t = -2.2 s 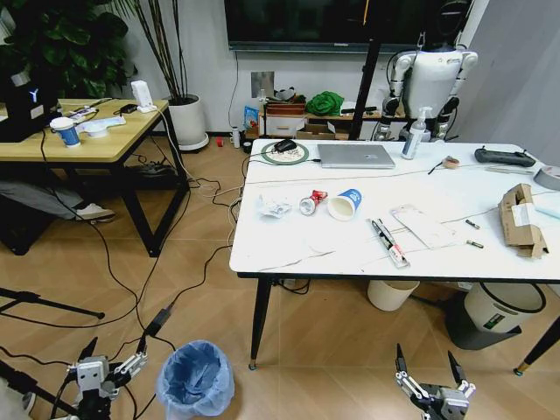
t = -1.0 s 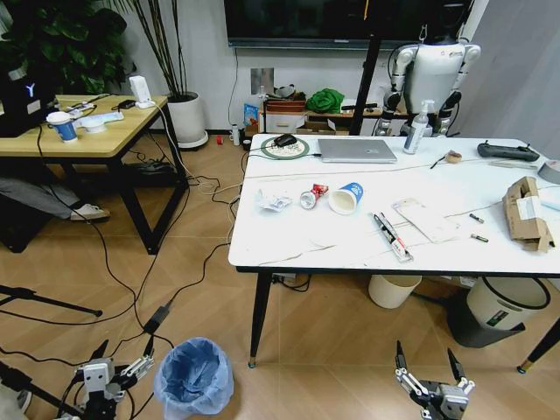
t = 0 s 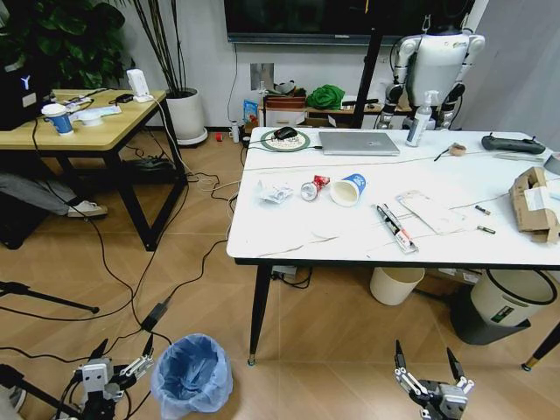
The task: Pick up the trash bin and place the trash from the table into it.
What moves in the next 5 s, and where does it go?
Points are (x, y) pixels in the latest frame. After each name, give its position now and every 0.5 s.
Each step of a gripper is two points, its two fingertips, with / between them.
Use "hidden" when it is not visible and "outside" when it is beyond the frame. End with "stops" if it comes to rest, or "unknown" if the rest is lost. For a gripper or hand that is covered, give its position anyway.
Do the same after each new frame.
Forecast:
trash bin with blue liner: (192, 375) (191, 374) (189, 372) (188, 370) (188, 369) (187, 368) (186, 366) (185, 364) (184, 363) stops
white plastic cup lid: (326, 228) (326, 224) (327, 220) (329, 215) (330, 211) (331, 207) (332, 201) (333, 196) (334, 191) (335, 186) (336, 180)
crumpled white paper: (275, 192) (275, 187) (275, 183) (275, 178) (275, 174) (275, 170) (275, 165) (275, 160) (275, 155) (276, 151) (276, 145)
robot's left gripper: (108, 342)/(150, 336) (108, 345)/(149, 339) (107, 345)/(148, 339) (107, 345)/(148, 339) (106, 344)/(147, 338) (105, 345)/(146, 339) (108, 344)/(148, 338) (107, 346)/(148, 340) (106, 348)/(147, 342) (107, 350)/(147, 344) (102, 351)/(143, 345)
robot's right gripper: (444, 350)/(401, 345) (443, 351)/(400, 346) (439, 350)/(397, 346) (440, 349)/(397, 345) (438, 346)/(396, 342) (433, 349)/(392, 345) stops

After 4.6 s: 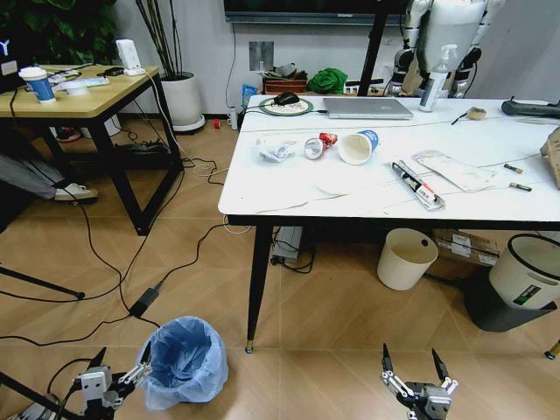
trash bin with blue liner: (183, 361) (182, 360) (182, 360) (182, 360) (182, 360) (182, 360) (181, 362) (179, 370) (197, 370) (217, 369) (227, 368)
robot's left gripper: (107, 350)/(147, 344) (99, 353)/(140, 347) (92, 361)/(130, 352) (107, 350)/(142, 341) (128, 358)/(159, 352) (136, 361)/(162, 356) (145, 362)/(154, 361) (146, 362)/(146, 362) (166, 339)/(166, 339) (186, 349)/(186, 349) (187, 345)/(187, 345)
robot's right gripper: (430, 352)/(388, 348) (429, 350)/(387, 347) (421, 352)/(380, 350) (417, 356)/(377, 354) (420, 358)/(380, 356) (421, 357)/(381, 354) (424, 355)/(383, 352) (425, 355)/(384, 351) (421, 353)/(380, 351) stops

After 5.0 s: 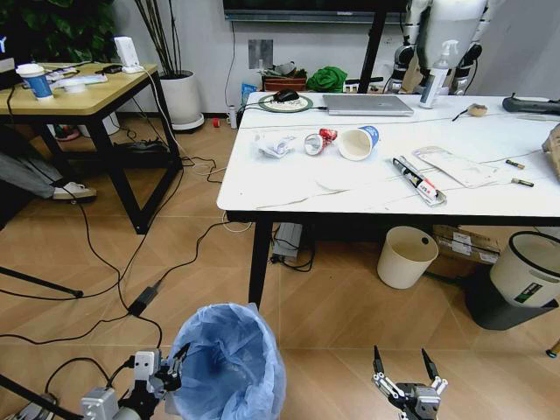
trash bin with blue liner: (227, 368) (234, 363) (238, 366) (242, 366) (245, 365) (246, 366) stops
white plastic cup lid: (336, 179) (336, 179) (336, 179) (336, 181) (335, 185) (334, 193) (332, 201) (330, 208) (328, 215) (327, 222) (325, 228)
crumpled white paper: (276, 144) (276, 144) (276, 144) (276, 147) (275, 150) (275, 158) (275, 166) (275, 172) (274, 179) (274, 185) (274, 191)
robot's left gripper: (187, 345)/(187, 345) (194, 338)/(194, 338) (198, 340)/(199, 340) (201, 337)/(201, 337) (205, 336)/(205, 336) (205, 339)/(205, 339) stops
robot's right gripper: (419, 352)/(379, 350) (422, 353)/(381, 351) (421, 350)/(380, 348) (420, 349)/(380, 347) (423, 351)/(382, 348) (423, 349)/(383, 347) (426, 348)/(385, 345) (427, 344)/(386, 342) stops

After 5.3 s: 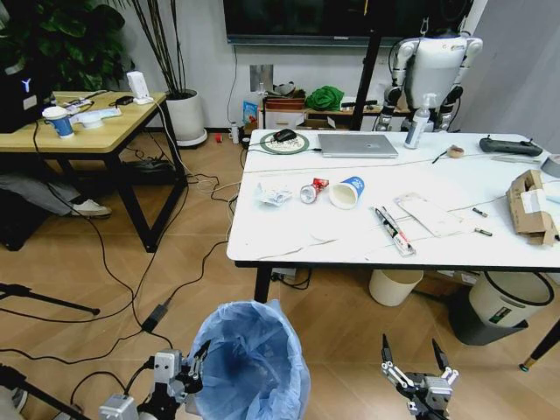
trash bin with blue liner: (249, 367) (250, 368) (250, 368) (250, 369) (250, 369) (246, 371) (229, 376) (221, 373) (214, 370) stops
white plastic cup lid: (325, 231) (323, 237) (322, 241) (321, 247) (319, 252) stops
crumpled white paper: (274, 194) (273, 200) (273, 205) (273, 210) (272, 215) stops
robot's left gripper: (207, 342)/(207, 342) (208, 343)/(208, 343) (208, 343)/(208, 343) (208, 345)/(208, 345) (208, 347)/(208, 347) (203, 346)/(203, 346) (185, 360)/(185, 360) (166, 372)/(166, 372) (168, 361)/(168, 361) (169, 357)/(169, 357) (171, 347)/(171, 347)
robot's right gripper: (430, 342)/(388, 339) (430, 342)/(388, 339) (430, 341)/(388, 339) (429, 340)/(387, 338) (428, 340)/(386, 337) (423, 336)/(381, 333) (407, 297)/(368, 300) (363, 249)/(331, 251) (334, 245)/(305, 254) (332, 240)/(304, 249) (319, 247)/(291, 256)

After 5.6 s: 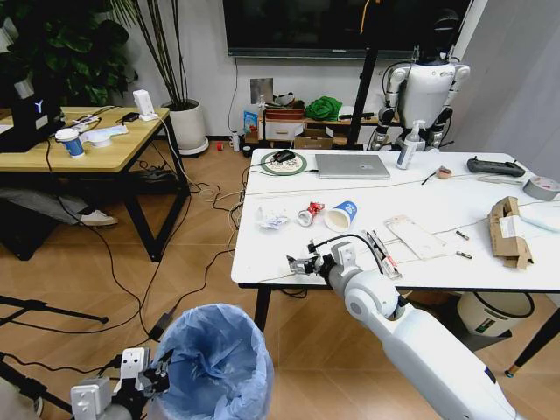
trash bin with blue liner: (212, 369) (214, 368) (217, 367) (226, 365) (242, 360) (244, 356) (244, 355) (243, 354) (240, 355) stops
white plastic cup lid: (318, 256) (318, 256) (318, 256) (310, 250) (288, 239) (258, 300) (262, 336) (264, 364) (261, 365) stops
robot's left gripper: (170, 352)/(170, 352) (171, 351)/(171, 351) (174, 352)/(174, 352) (185, 349)/(185, 349) (201, 341)/(201, 341) (201, 337)/(201, 337) (201, 335)/(201, 335) (200, 337)/(201, 337) (196, 338)/(196, 338) stops
robot's right gripper: (317, 248)/(290, 258) (320, 252)/(301, 259) (313, 255)/(309, 257) (310, 252)/(310, 252) (282, 246)/(282, 246) (249, 317)/(248, 317) (248, 332)/(246, 339) (257, 308)/(243, 340) (277, 206)/(246, 225) (289, 193)/(258, 199) (286, 206)/(258, 210)

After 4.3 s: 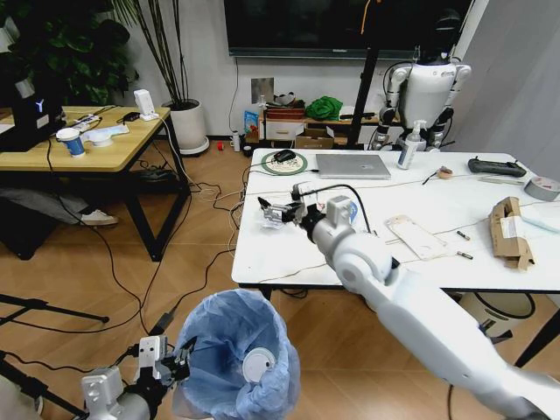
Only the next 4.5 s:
white plastic cup lid: (259, 365) (259, 363) (258, 364) (257, 364) (257, 364) (257, 364) (257, 364) (257, 362) (257, 357) (256, 353)
crumpled white paper: (272, 219) (272, 219) (272, 219) (272, 218) (272, 217) (272, 216) (268, 213) (256, 216) (238, 223) (220, 230)
robot's right gripper: (293, 191)/(262, 200) (284, 202)/(254, 207) (289, 207)/(261, 211) (288, 205)/(260, 209) (289, 215)/(262, 219) (285, 218)/(267, 221) (276, 219)/(273, 220) (272, 215)/(272, 215) (273, 208)/(273, 208) (252, 224)/(252, 224)

